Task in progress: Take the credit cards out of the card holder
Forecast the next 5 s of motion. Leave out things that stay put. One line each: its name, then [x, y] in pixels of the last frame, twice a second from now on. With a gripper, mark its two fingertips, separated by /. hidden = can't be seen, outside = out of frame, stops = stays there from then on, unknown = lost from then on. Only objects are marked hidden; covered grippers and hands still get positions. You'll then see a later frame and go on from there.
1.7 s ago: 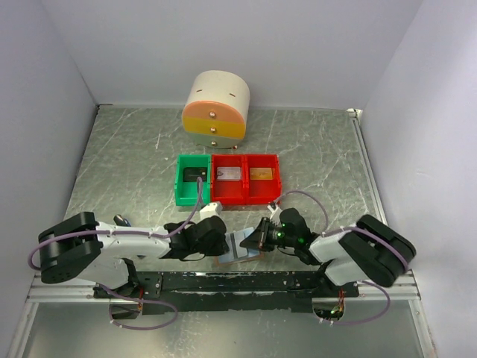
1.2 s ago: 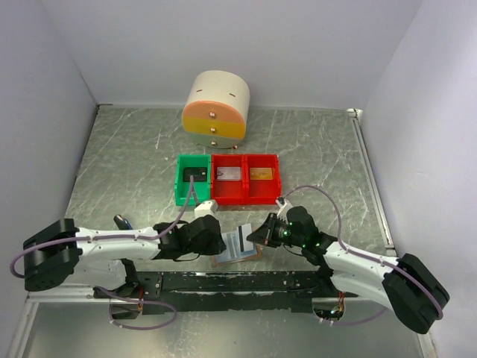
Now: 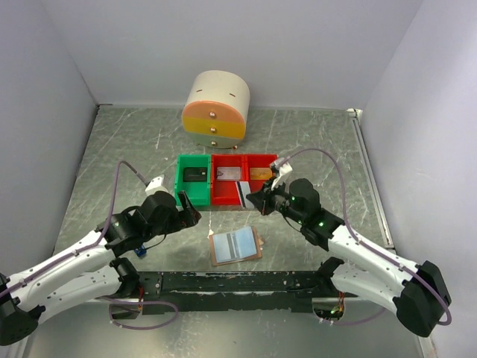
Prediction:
silver card with black stripe: [244, 195] hidden hidden hidden hidden hidden hidden hidden [229, 174] stops
robot's left gripper: [177, 221]/[199, 214] [168, 228]/[191, 220] [163, 226]/[187, 219] [164, 223]/[188, 217] [163, 218]/[187, 213] [163, 214]/[187, 210] [163, 214]/[186, 209] [162, 214]/[186, 209] [163, 214]/[186, 208] [163, 221]/[185, 214] [160, 223]/[181, 214]
robot's right gripper: [247, 195]/[248, 195] [243, 176]/[244, 175] [237, 173]/[238, 173] [231, 174]/[231, 173] [228, 172]/[228, 171] [229, 167]/[229, 166] [228, 170]/[229, 165] [229, 178]/[230, 171] [225, 171]/[230, 161] [220, 214]/[231, 208] [219, 239]/[232, 234]

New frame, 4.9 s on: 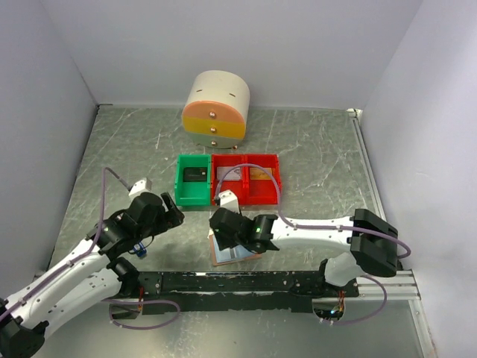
robot's left gripper: [160, 224]/[182, 214] [160, 224]/[182, 215] [160, 224]/[182, 215] [160, 225]/[182, 216] [161, 225]/[183, 216] [186, 230]/[204, 227] [202, 232]/[215, 230] [208, 234]/[216, 233] [213, 239]/[219, 237] [221, 240]/[224, 239] [223, 236]/[224, 236]
robot's right gripper: [218, 239]/[231, 233] [220, 242]/[234, 237] [215, 244]/[230, 239] [220, 242]/[226, 240] [220, 243]/[222, 243] [223, 239]/[224, 239] [224, 233]/[225, 234] [224, 233]/[225, 233] [224, 232]/[225, 232] [224, 232]/[226, 232] [235, 228]/[241, 229]

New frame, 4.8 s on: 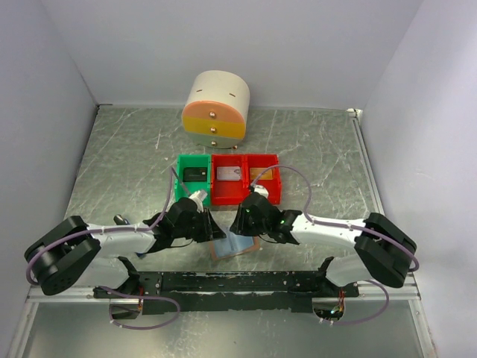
robot's left gripper: [223, 236]/[225, 236] [225, 235]/[225, 235] [222, 234]/[224, 234] [229, 236]/[236, 235] [233, 237]/[243, 237] [230, 230]/[242, 230] [226, 233]/[235, 233] [231, 237]/[237, 236] stops
robot's right gripper: [231, 229]/[237, 229] [230, 229]/[233, 229] [230, 234]/[233, 234] [242, 225]/[246, 225] [253, 224]/[259, 225] [246, 229]/[251, 229] [239, 235]/[242, 235] [247, 238]/[250, 239] [247, 237]/[250, 238] [245, 232]/[249, 232] [247, 232]/[251, 232]

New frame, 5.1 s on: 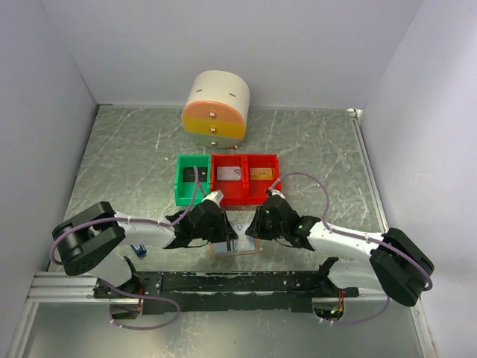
silver patterned card: [242, 238] [241, 238] [241, 238] [239, 238] [237, 238] [236, 238] [235, 238] [234, 237] [233, 236] [228, 232] [219, 222]
robot's left gripper: [234, 237]/[238, 237] [234, 237]/[238, 236] [235, 238]/[238, 237] [236, 237]/[236, 237] [235, 237]/[236, 236] [235, 237]/[235, 237] [232, 237]/[232, 237] [230, 237]/[230, 237] [230, 237]/[230, 237] [224, 230]/[224, 230] [216, 221]/[216, 221]
robot's right gripper: [246, 232]/[251, 233] [244, 232]/[249, 233] [244, 231]/[247, 232] [243, 231]/[247, 232] [243, 231]/[247, 232] [243, 231]/[247, 232] [243, 231]/[246, 232] [241, 230]/[245, 231] [236, 234]/[240, 235] [242, 230]/[248, 231] [242, 218]/[252, 219]

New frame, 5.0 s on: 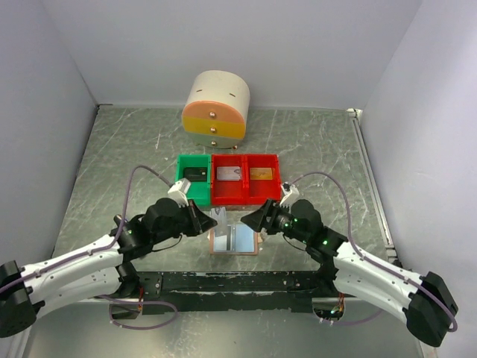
silver patterned card: [218, 222] [220, 224] [225, 226] [228, 227] [228, 228] [229, 215] [231, 198] [232, 182] hidden hidden hidden
robot's left gripper: [216, 221]/[216, 221] [214, 225]/[214, 225] [220, 226]/[220, 226] [222, 228]/[222, 228] [221, 228]/[222, 228] [211, 220]/[220, 223] [186, 217]/[204, 214] [176, 220]/[196, 217] [172, 221]/[194, 218] [168, 218]/[190, 213] [164, 217]/[186, 210]
robot's right gripper: [242, 218]/[252, 219] [235, 224]/[242, 222] [229, 229]/[232, 227] [228, 228]/[229, 227] [228, 228]/[228, 227] [231, 225]/[231, 225] [240, 209]/[240, 209] [231, 182]/[231, 181] [227, 177]/[227, 176] [228, 171]/[228, 170] [228, 166]/[229, 165]

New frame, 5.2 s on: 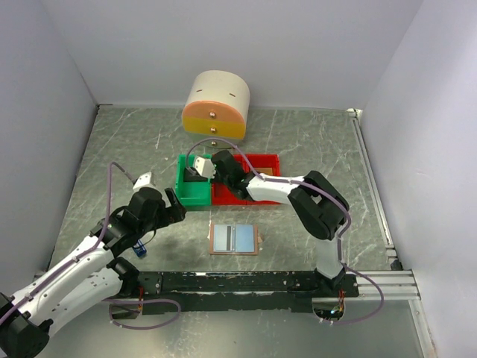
robot's left gripper: [162, 216]/[184, 209] [162, 216]/[184, 209] [163, 216]/[185, 209] [164, 217]/[186, 210] [176, 218]/[196, 213] [183, 228]/[202, 223] [187, 227]/[204, 223] [200, 234]/[211, 233] [216, 240]/[221, 240] [218, 238]/[220, 238] [221, 237]/[221, 237]
robot's right gripper: [228, 167]/[229, 166] [229, 173]/[231, 168] [231, 177]/[234, 168] [226, 175]/[232, 163] [229, 184]/[241, 179] [231, 217]/[238, 217] [221, 235]/[227, 235] [229, 236]/[235, 237] stops

